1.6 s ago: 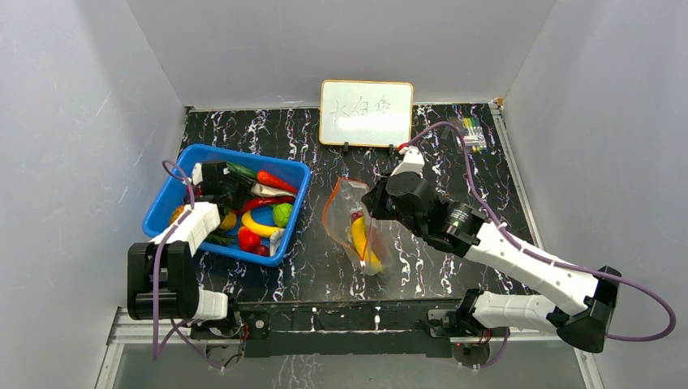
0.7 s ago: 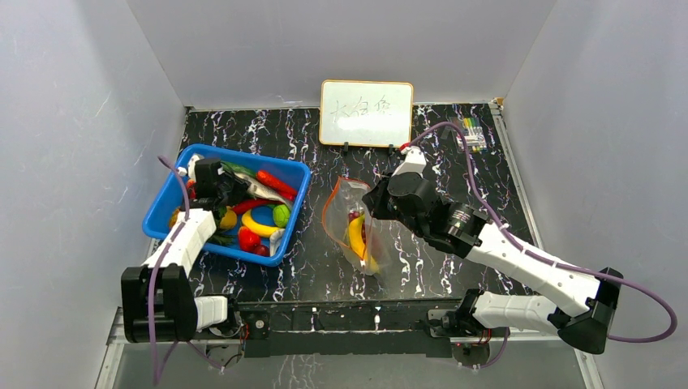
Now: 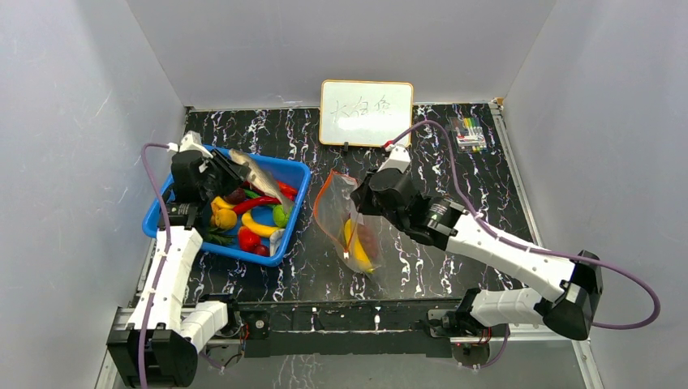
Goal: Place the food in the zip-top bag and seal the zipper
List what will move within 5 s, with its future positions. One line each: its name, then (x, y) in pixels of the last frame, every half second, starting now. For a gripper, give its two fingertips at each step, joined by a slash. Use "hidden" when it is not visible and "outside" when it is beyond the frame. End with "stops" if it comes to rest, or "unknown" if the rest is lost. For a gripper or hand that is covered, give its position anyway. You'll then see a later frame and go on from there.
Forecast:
clear zip-top bag with orange zipper: (347, 220) (343, 217) (339, 216) (335, 217) (335, 214) (336, 212) (340, 212) (342, 213) (344, 214) (340, 214) (338, 214)
grey toy fish: (259, 178) (281, 176) (298, 176) (309, 182) (322, 193) (329, 202) (334, 212) (336, 217) stops
yellow toy banana: (357, 245) (352, 243) (348, 241) (345, 239) (342, 239) (347, 242) (352, 239) (354, 237) (354, 237) (338, 234) (328, 233)
robot's left gripper: (245, 171)/(249, 169) (270, 165)/(273, 163) (281, 159)/(284, 158) (297, 162)/(300, 162) (313, 179)/(317, 179) (324, 195)/(328, 196) (319, 193)/(333, 196) (307, 192)/(323, 193) (321, 193)/(321, 193) (330, 182)/(330, 182) (318, 182)/(330, 183)
robot's right gripper: (353, 194)/(353, 194) (343, 188)/(343, 188) (337, 186)/(337, 186) (333, 187)/(333, 187) (336, 183)/(336, 183) (341, 177)/(341, 177) (343, 183)/(343, 183) (347, 183)/(347, 183) (350, 185)/(350, 185) (353, 191)/(353, 191) (354, 191)/(354, 191)

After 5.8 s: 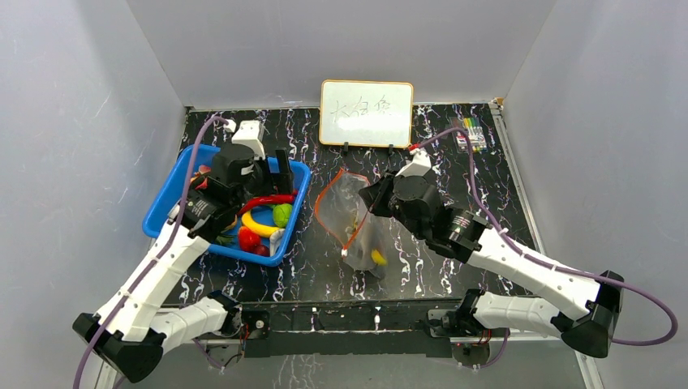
robot's left gripper: (260, 173)/(294, 175) (243, 189)/(267, 184) (250, 186)/(267, 176) (252, 186)/(260, 174) (257, 191)/(263, 178) (261, 188)/(266, 177) (263, 187)/(266, 179) (260, 183)/(261, 180) (248, 171)/(251, 167) (252, 185)/(259, 172) (258, 183)/(263, 172)

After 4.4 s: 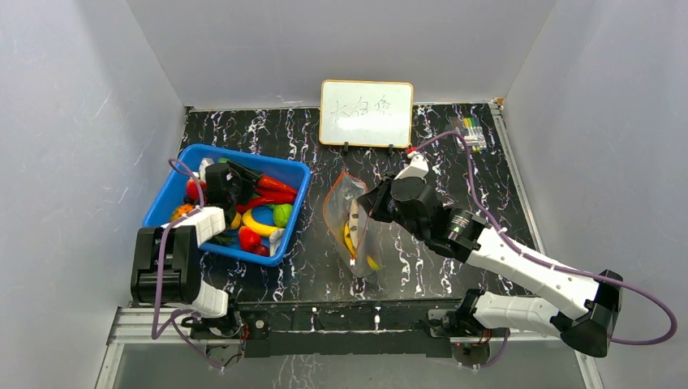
clear zip-top bag with orange zipper: (351, 221) (350, 221) (349, 221) (349, 221) (345, 220) (339, 217) stops
grey toy fish: (355, 229) (355, 229) (354, 229) (353, 229) (350, 226) (344, 224) (340, 222) stops
orange-red toy carrot: (275, 184) (275, 184) (274, 183) (268, 178) (264, 172) (273, 171) (285, 173) (312, 189) (328, 202) (339, 215) (350, 230)
robot's left gripper: (255, 186)/(262, 173) (260, 184)/(264, 175) (260, 180)/(263, 173) (248, 169)/(253, 164) (247, 161)/(254, 157) (257, 153)/(262, 151) (269, 155)/(273, 154) (300, 171)/(305, 171) (321, 187)/(327, 186) (329, 199)/(340, 197) (317, 189)/(337, 187)
robot's right gripper: (360, 199)/(360, 199) (359, 198)/(359, 198) (358, 198)/(358, 198) (357, 199)/(357, 199) (356, 192)/(356, 192) (348, 188)/(348, 188) stops

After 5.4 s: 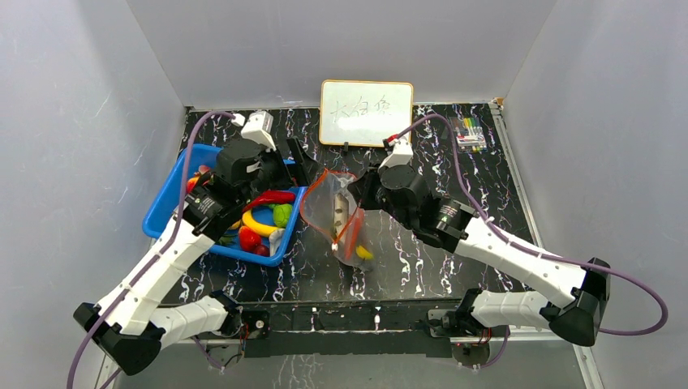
orange-red toy carrot: (353, 232) (354, 232) (360, 232) (360, 232) (361, 232) (363, 234) (365, 235) (361, 235) (365, 237) stops
red-yellow toy pomegranate: (198, 189) (198, 189) hidden (201, 189) (201, 189) (202, 188) (206, 185) (219, 180) (254, 181) (293, 186) (324, 195)
robot's left gripper: (290, 167)/(320, 165) (256, 160)/(284, 153) (204, 173)/(232, 158) (185, 186)/(213, 171) (184, 193)/(210, 178) (193, 194)/(210, 184) (196, 189)/(213, 177) (213, 184)/(228, 172) (243, 177)/(257, 168) (277, 178)/(289, 174) (310, 189)/(321, 189)

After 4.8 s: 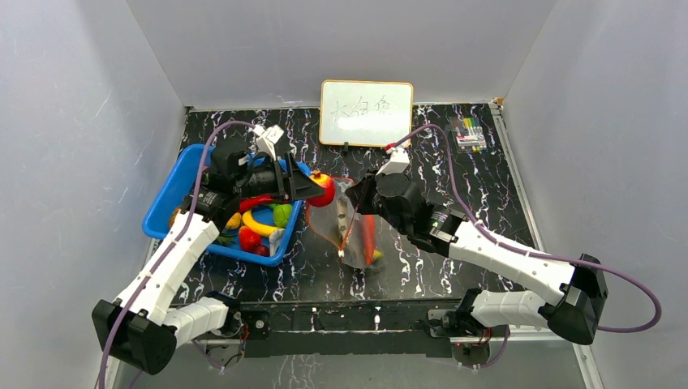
red-yellow toy pomegranate: (319, 190) (325, 197) (336, 222) (344, 240) (343, 240) (344, 240) stops
robot's left gripper: (314, 192)/(324, 192) (318, 199)/(330, 199) (316, 198)/(330, 199) (306, 192)/(323, 193) (267, 182)/(297, 179) (231, 171)/(250, 159) (233, 174)/(241, 165) (245, 181)/(249, 173) stops

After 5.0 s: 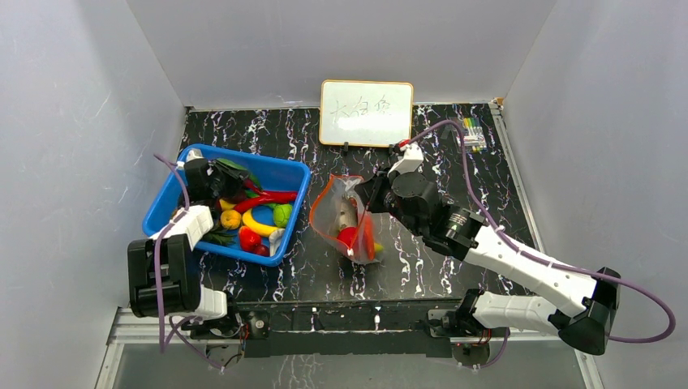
orange-red toy carrot: (368, 234) (368, 235) (369, 235) (369, 235) (368, 234) (367, 234) (364, 233) (362, 233) (361, 232) (361, 232) (353, 235)
green toy cucumber: (240, 172) (237, 172) (244, 172) (263, 171) (287, 173) (307, 181) (320, 194) (326, 207) (329, 214) (331, 216) (336, 216)
yellow toy banana: (361, 243) (362, 243) (363, 243) (363, 243) (362, 243) (361, 243) (360, 242) (358, 241) (357, 241) (357, 241) (345, 237)
robot's left gripper: (247, 175)/(249, 173) (243, 175)/(245, 173) (250, 177)/(252, 175) (272, 175)/(273, 174) (298, 184)/(299, 184) (317, 193)/(318, 193) (328, 207)/(329, 207) (329, 218)/(332, 217) (312, 204)/(326, 205) (304, 215)/(311, 215) (319, 202)/(319, 202)

